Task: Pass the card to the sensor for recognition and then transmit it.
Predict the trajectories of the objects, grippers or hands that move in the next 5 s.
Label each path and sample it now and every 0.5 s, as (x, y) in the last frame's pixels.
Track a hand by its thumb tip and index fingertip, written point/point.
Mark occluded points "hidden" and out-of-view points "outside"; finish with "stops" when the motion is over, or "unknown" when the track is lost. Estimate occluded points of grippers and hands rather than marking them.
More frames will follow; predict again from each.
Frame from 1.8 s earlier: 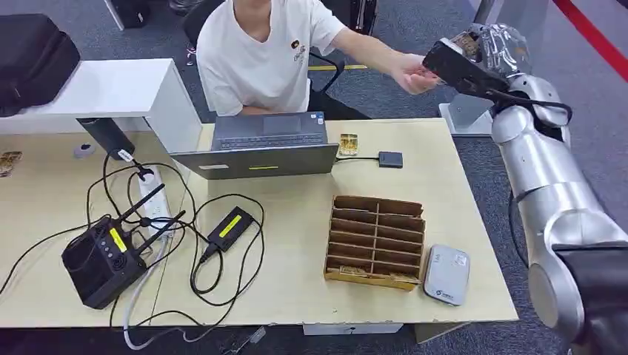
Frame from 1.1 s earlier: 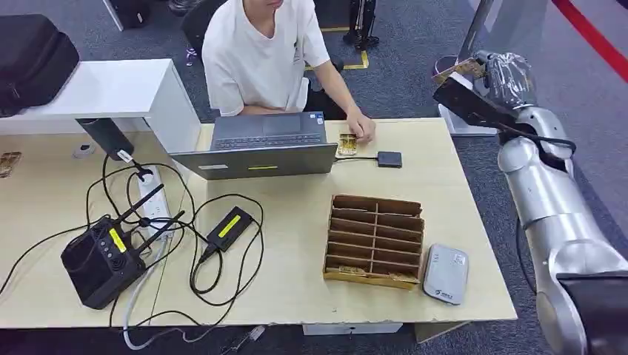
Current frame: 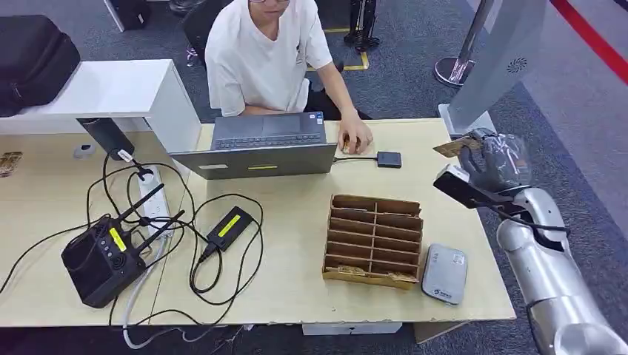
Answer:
gold card: (455, 147) (463, 165) (477, 216) (467, 241) (456, 260) (455, 262) (435, 200) (379, 77) (316, 75) (335, 110) (351, 140)
right robot hand: (465, 150)/(472, 137) (473, 168)/(481, 157) (488, 220)/(494, 210) (477, 245)/(480, 235) (467, 263)/(468, 253) (466, 265)/(467, 256) (444, 204)/(444, 194) (391, 79)/(395, 66) (323, 78)/(318, 64) (335, 98)/(328, 54) (356, 108)/(348, 41)
human hand on the left: (341, 148)/(352, 152) (341, 148)/(353, 151) (341, 148)/(354, 150) (341, 148)/(354, 149) (341, 148)/(355, 149) (341, 149)/(355, 150) (347, 142)/(357, 148) (371, 99)/(374, 121) (286, 75)/(303, 95) (316, 110)/(330, 121) (342, 140)/(354, 143)

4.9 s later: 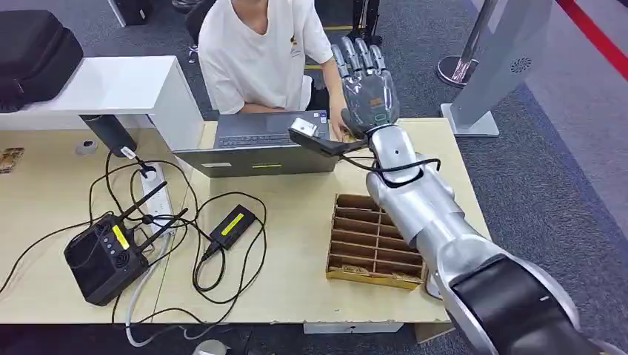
right robot hand: (344, 113)/(336, 47) (400, 88)/(398, 19) (444, 106)/(463, 51) (465, 146)/(483, 91) (481, 186)/(498, 133) (474, 227)/(494, 177) (467, 261)/(489, 212) (465, 281)/(486, 228) (449, 307)/(464, 248) (422, 320)/(431, 259) (397, 319)/(405, 258)
human hand on the left: (341, 138)/(352, 141) (346, 148)/(361, 150) (345, 146)/(360, 150) (346, 147)/(362, 151) (345, 148)/(363, 151) (341, 148)/(361, 151) (342, 147)/(361, 150) (346, 146)/(360, 149) (342, 147)/(358, 151) stops

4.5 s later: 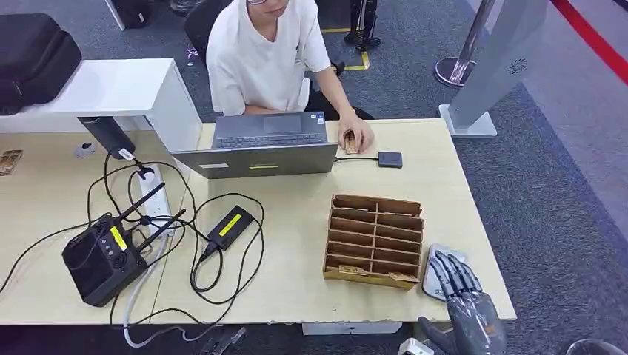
gold card: (402, 278) (402, 278) (402, 278) (402, 278) (404, 278) (405, 276) (406, 272) (404, 260) (399, 224) (389, 180) (370, 104)
gold card: (352, 271) (352, 271) (352, 271) (352, 271) (353, 273) (354, 271) (355, 267) (353, 256) (358, 250) stops
right robot hand: (422, 320)/(431, 259) (397, 319)/(405, 258) (389, 316)/(398, 257) (389, 308)/(399, 253) (399, 290)/(402, 266) (403, 282)/(405, 270) (404, 279)/(406, 268) (402, 266)/(404, 254) (401, 228)/(402, 217) (394, 185)/(389, 172) (371, 110)/(368, 94)
human hand on the left: (342, 147)/(356, 150) (343, 147)/(355, 149) (342, 148)/(355, 150) (343, 148)/(356, 149) (344, 147)/(356, 150) (344, 148)/(356, 150) (343, 148)/(356, 150) (343, 148)/(356, 151) (345, 147)/(356, 150) (352, 126)/(358, 142) (347, 88)/(354, 113)

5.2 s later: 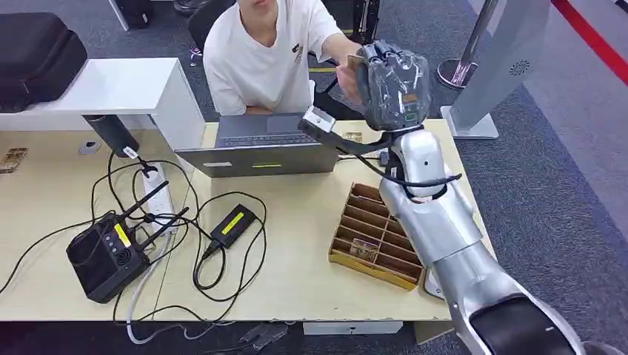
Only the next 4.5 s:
gold card: (360, 65) (359, 103) (358, 142) (353, 144) stops
gold card: (363, 251) (363, 251) (363, 251) (363, 251) (363, 251) (361, 244) (360, 237) (360, 231) (358, 233) (356, 241)
cardboard divider box: (383, 236) (383, 236) (383, 236) (383, 236) (383, 236) (379, 229) (376, 221) (376, 214) stops
right robot hand: (360, 71)/(359, 54) (370, 84)/(371, 40) (381, 98)/(383, 26) (471, 74)/(490, 12) outside outside outside outside outside outside
human hand on the left: (339, 72)/(350, 96) (344, 102)/(356, 117) (349, 132)/(361, 138) (340, 140)/(356, 144) (341, 148)/(352, 153) (348, 157)/(359, 164) (355, 167)/(366, 174) (352, 161)/(364, 176) (351, 201)/(355, 228) (341, 211)/(348, 240)

